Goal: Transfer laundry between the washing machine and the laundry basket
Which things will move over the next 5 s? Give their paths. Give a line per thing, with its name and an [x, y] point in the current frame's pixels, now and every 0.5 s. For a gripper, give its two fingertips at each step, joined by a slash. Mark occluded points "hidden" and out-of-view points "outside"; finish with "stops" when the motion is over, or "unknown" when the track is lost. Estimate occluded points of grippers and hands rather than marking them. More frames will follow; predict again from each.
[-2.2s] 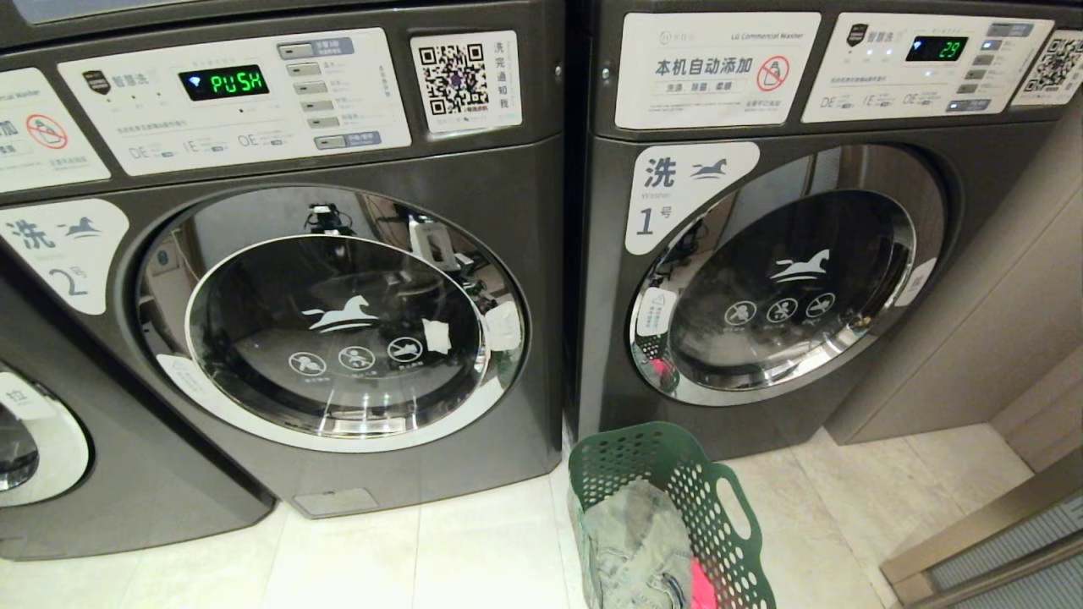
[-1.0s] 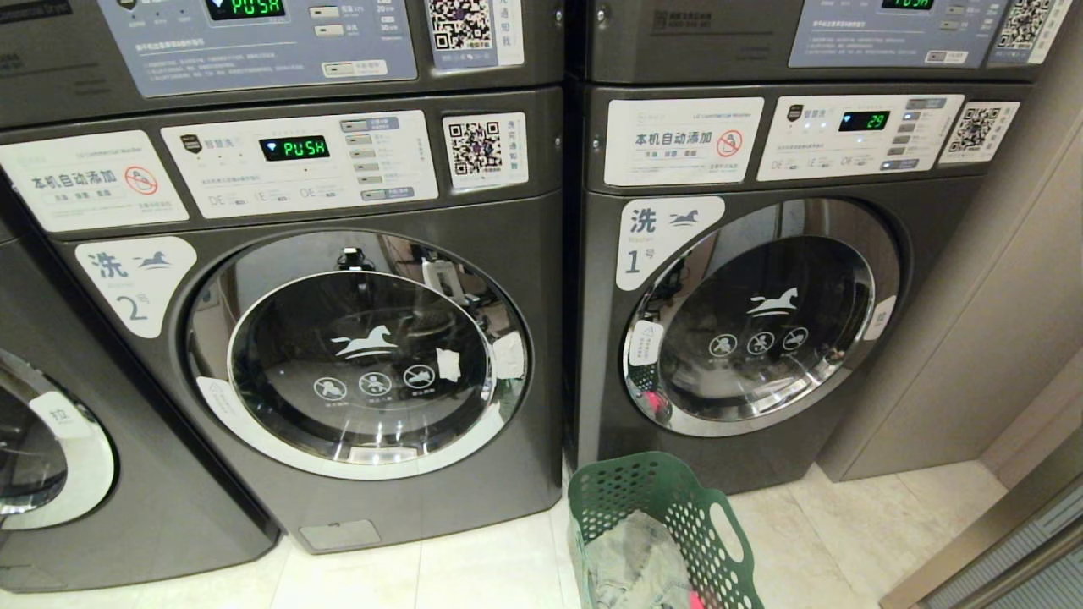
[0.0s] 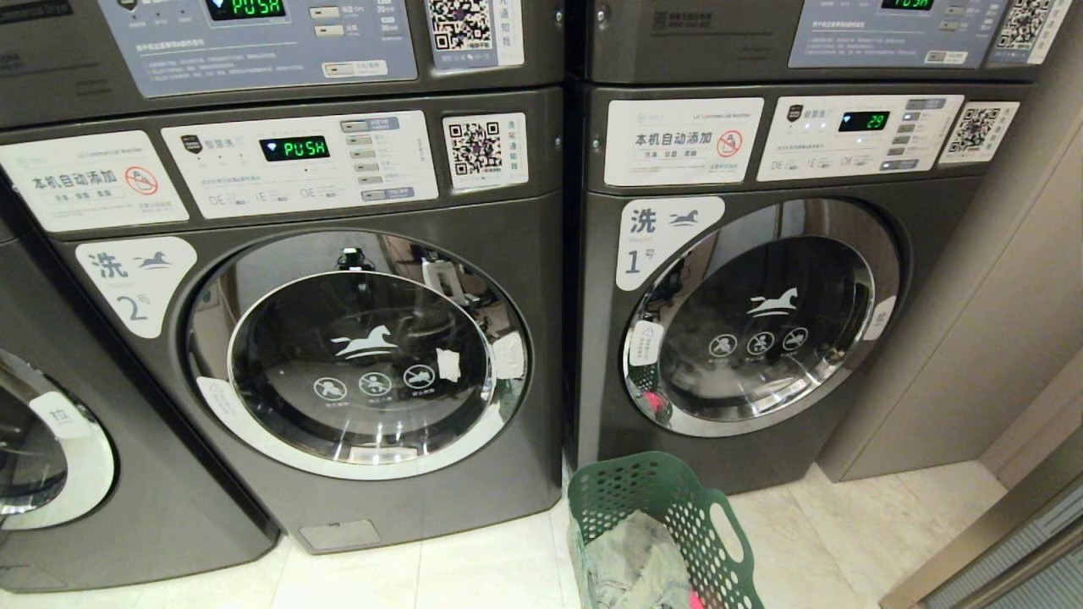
round glass washer door: [359, 355] [362, 354] [365, 354] [349, 354] [300, 355] [265, 356] [235, 357] [262, 348] [382, 317] [428, 308] [428, 308]

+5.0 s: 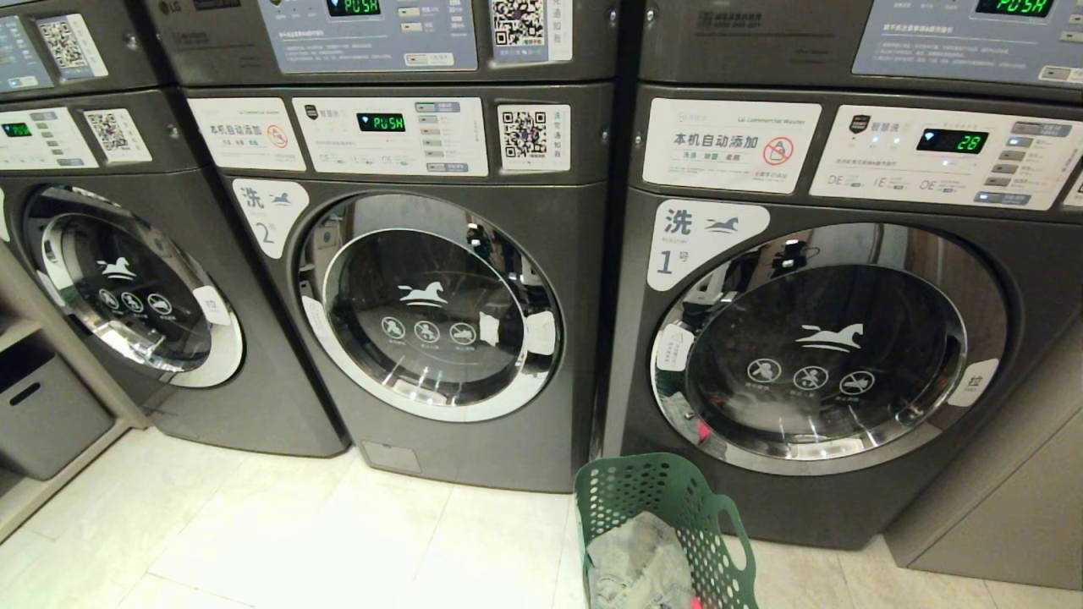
round glass washer door: [428, 308] [428, 308] [426, 303] [414, 271] [400, 242] [394, 230] stops
robot's left gripper: outside outside outside outside outside outside outside [215, 400]/[237, 403] [339, 347]/[378, 354] [413, 294]/[453, 319] [452, 296]/[491, 329]

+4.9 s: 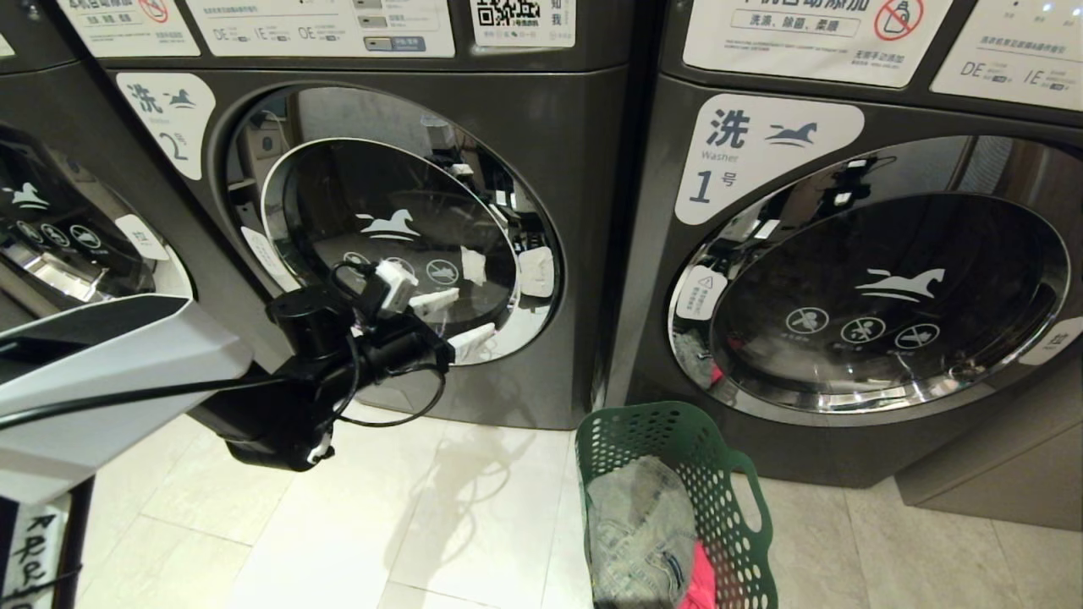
robot's left gripper: [450, 296]/[489, 329] [465, 282]/[504, 312] [481, 275]/[518, 302] [505, 273]/[539, 301] [517, 274]/[551, 302] [514, 271]/[549, 297] [517, 274]/[551, 298] [523, 281]/[555, 307] [529, 287]/[558, 313] [537, 290]/[565, 317] [541, 291]/[571, 317]

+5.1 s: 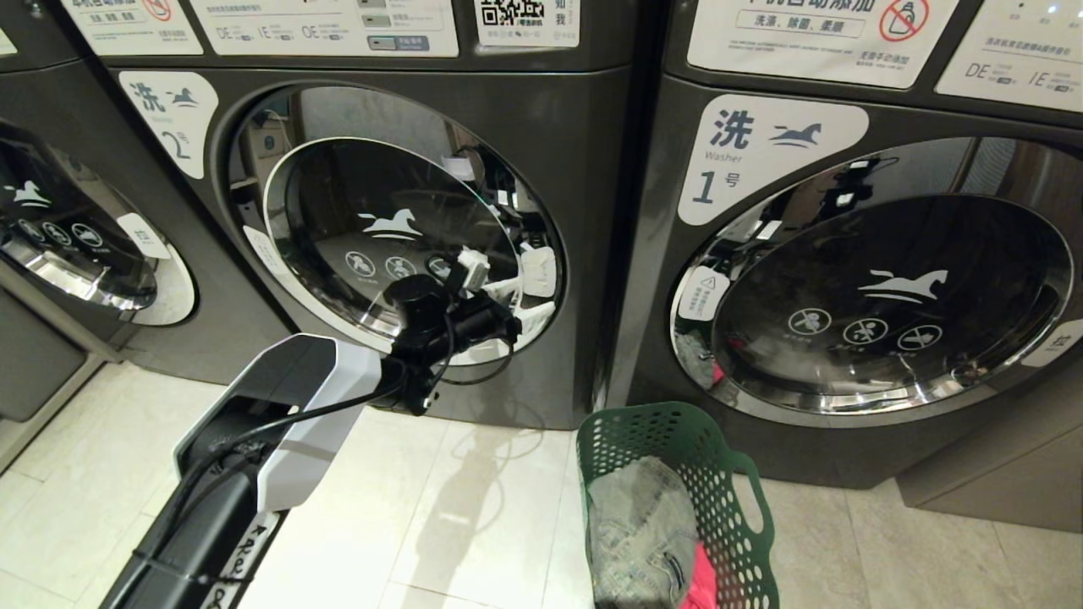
robot's left gripper: [540, 291]/[570, 317] [522, 285]/[553, 310] [550, 285]/[580, 313] [561, 288]/[586, 320] [567, 290]/[588, 327] [571, 294]/[589, 333] [573, 296]/[589, 337] [572, 299]/[588, 340] [566, 312]/[580, 356] [563, 314]/[579, 357] [517, 311]/[532, 350]

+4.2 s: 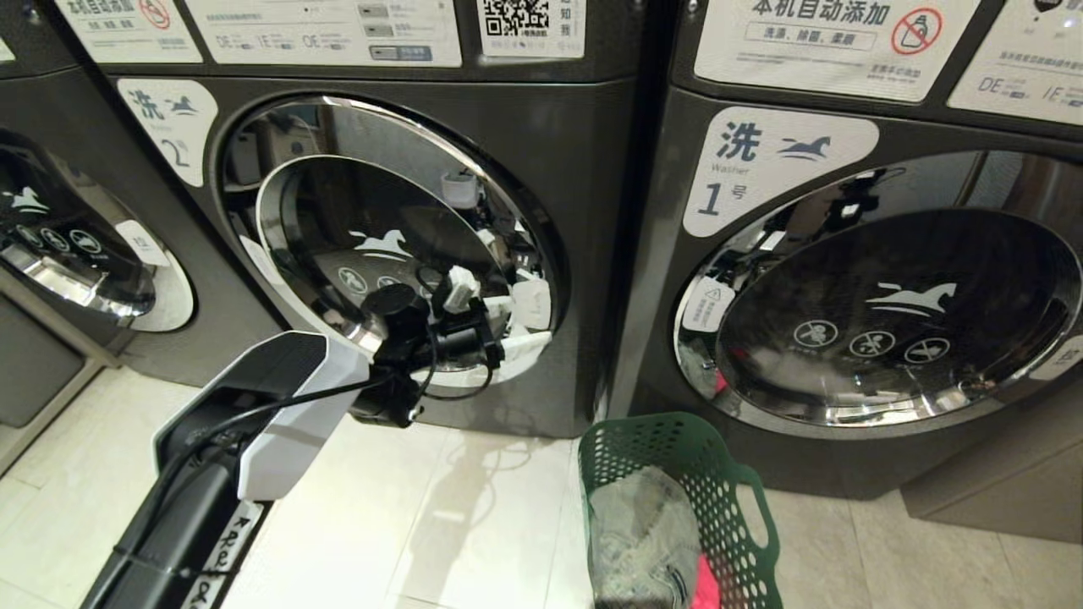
round glass washer door: [387, 245] [384, 246] [380, 248] [377, 249] [369, 257] [349, 277] [301, 307] [245, 339] [194, 357] [149, 354] [105, 350]
robot's left gripper: [565, 310]/[580, 353] [555, 317]/[570, 359] [493, 306]/[510, 343] [478, 300]/[495, 336] [459, 290]/[478, 328] [107, 97]/[180, 139] outside outside [141, 224]/[145, 225] [100, 357]/[105, 358] outside

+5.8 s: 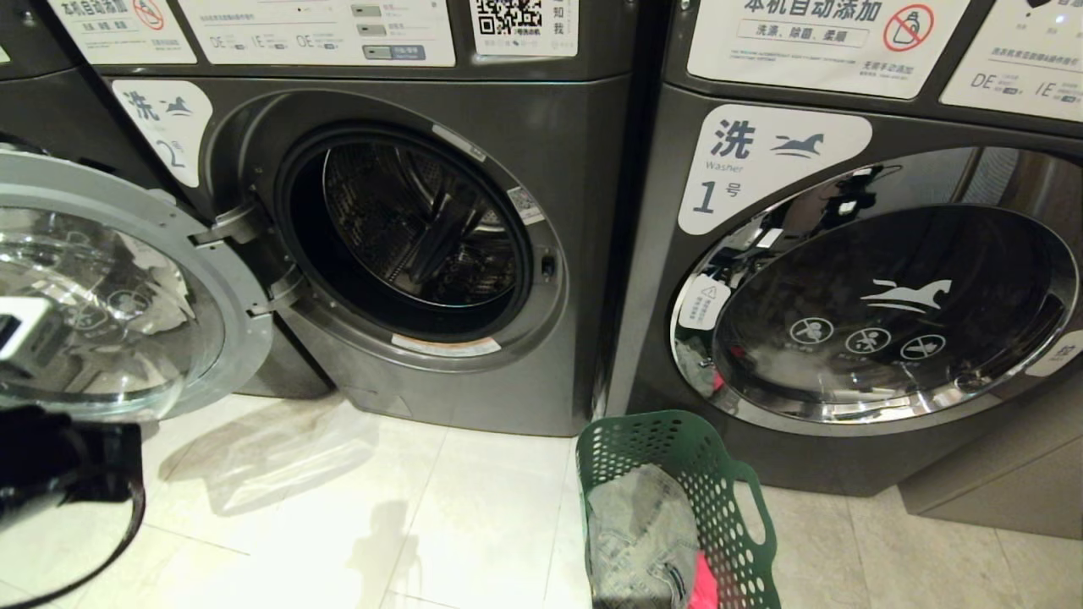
round glass washer door: [88, 291] [85, 300] [79, 316] [83, 306] [88, 292] [90, 291] [96, 293] [136, 289] [156, 289] [149, 293] [144, 296]
robot's left gripper: [132, 426]/[136, 426] outside outside stops

